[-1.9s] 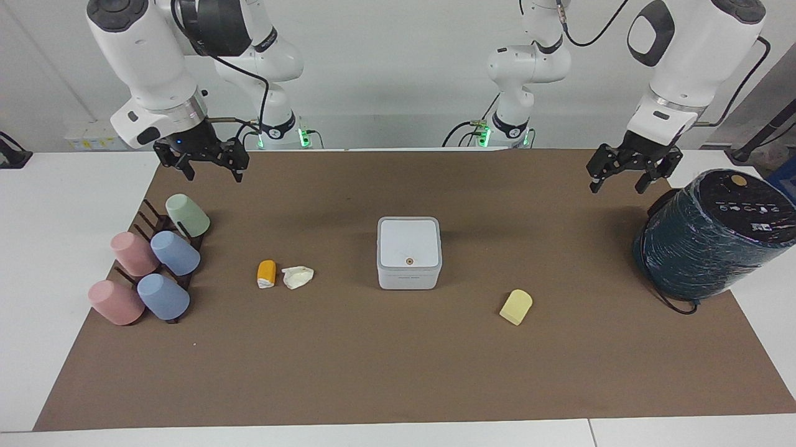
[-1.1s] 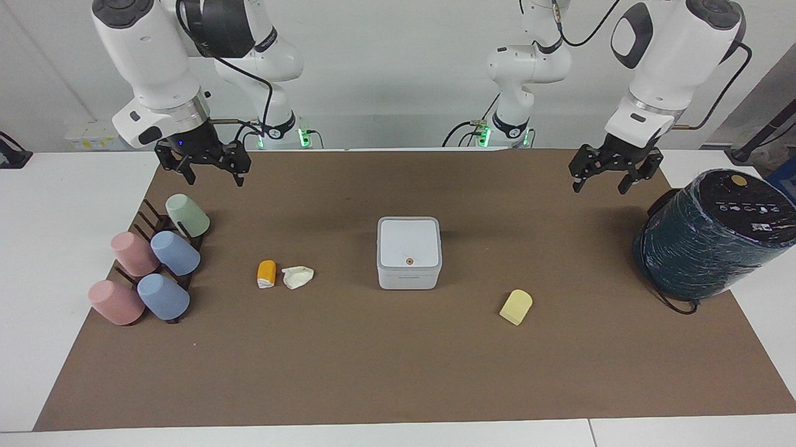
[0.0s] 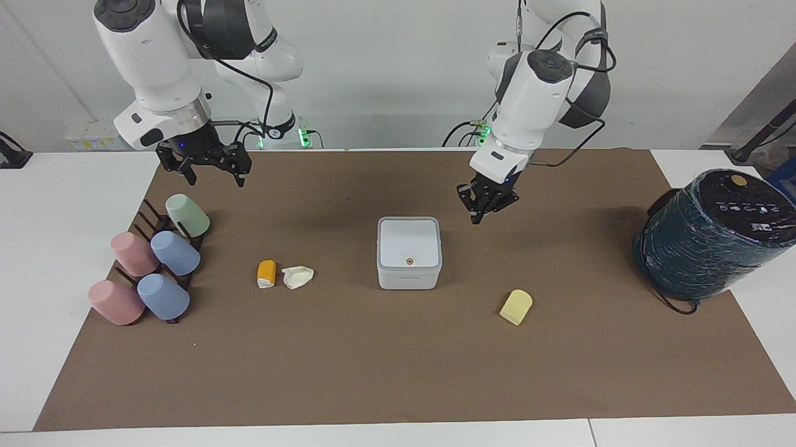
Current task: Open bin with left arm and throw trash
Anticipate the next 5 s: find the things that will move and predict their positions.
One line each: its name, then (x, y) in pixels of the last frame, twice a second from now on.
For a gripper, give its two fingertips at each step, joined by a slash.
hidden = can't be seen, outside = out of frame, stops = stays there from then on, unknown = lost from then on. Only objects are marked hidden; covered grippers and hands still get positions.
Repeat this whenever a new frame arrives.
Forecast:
white bin lid: (409, 242) (409, 242) (409, 242) (409, 239) (409, 233) (409, 216) stops
small orange and white packet: (266, 273) (266, 273) (266, 273) (266, 273) (266, 273) (266, 273) (266, 273) (264, 274) (255, 274) (251, 272) (298, 257)
robot's left gripper: (476, 220)/(477, 220) (437, 238)/(437, 238) (408, 250)/(409, 250) (409, 242)/(409, 242) (457, 227)/(458, 227) (495, 246)/(496, 246) (505, 274)/(529, 276) (497, 290)/(530, 298) (497, 300)/(529, 310) (500, 302)/(521, 309) (512, 307)/(514, 307)
robot's right gripper: (195, 182)/(239, 183) (195, 182)/(239, 183) (195, 182)/(239, 183) (195, 182)/(239, 183) (192, 188)/(237, 190) (211, 241)/(252, 242) (228, 275)/(265, 276) (244, 277)/(271, 278) (250, 279)/(264, 279) (244, 274)/(260, 275) (306, 255)/(322, 258)

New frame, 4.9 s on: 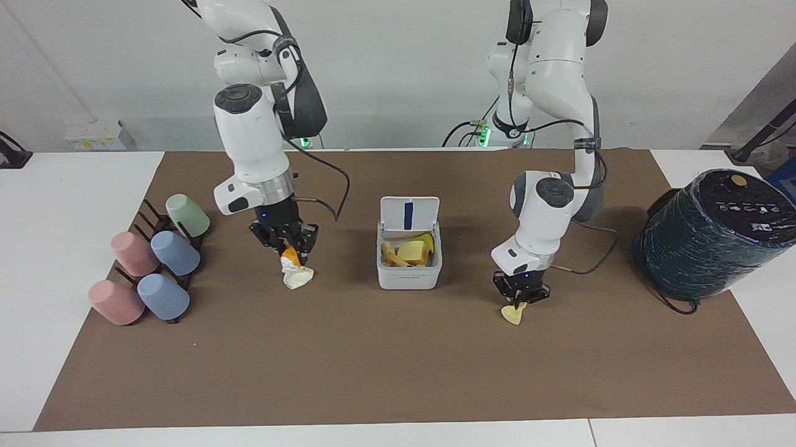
small orange and white packet: (290, 258) (347, 250) (372, 252) (394, 253) (389, 255) stops
yellow sponge: (514, 309) (512, 309) (516, 304) (519, 300) (502, 292) (433, 264) (414, 249) (402, 245) stops
robot's left gripper: (511, 307)/(514, 307) (511, 303)/(513, 304) (515, 298)/(517, 298) (513, 293)/(515, 293) (500, 287)/(503, 287) (429, 261)/(431, 261) (412, 241)/(414, 240) (403, 236)/(428, 232) (407, 230)/(442, 223) (470, 237)/(506, 228) (571, 221)/(608, 215)
robot's right gripper: (293, 258)/(309, 261) (356, 252)/(370, 256) (382, 257)/(396, 261) (388, 249)/(409, 254) (362, 245)/(395, 255) (263, 223)/(301, 229) (230, 198)/(270, 201) (197, 196)/(239, 202) (193, 194)/(236, 201) (207, 201)/(249, 204) (229, 246)/(269, 247)

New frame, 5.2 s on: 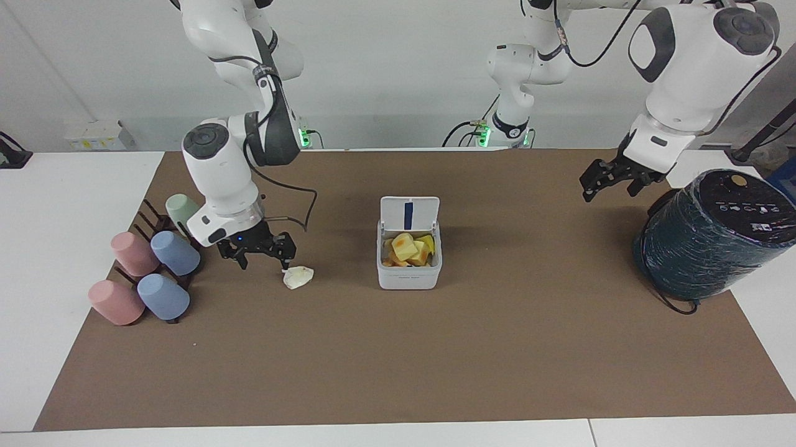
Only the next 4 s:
crumpled white tissue: (297, 277) (297, 277) (298, 277) (296, 279) (341, 266) (386, 254) (410, 255) (421, 258) (424, 258)
robot's right gripper: (244, 264)/(282, 265) (271, 277)/(306, 276) (294, 275)/(311, 274) (300, 277)/(305, 277) (366, 260)/(371, 261) (398, 252)/(403, 252) (388, 249)/(415, 253) (355, 246)/(390, 254) (261, 223)/(300, 230)

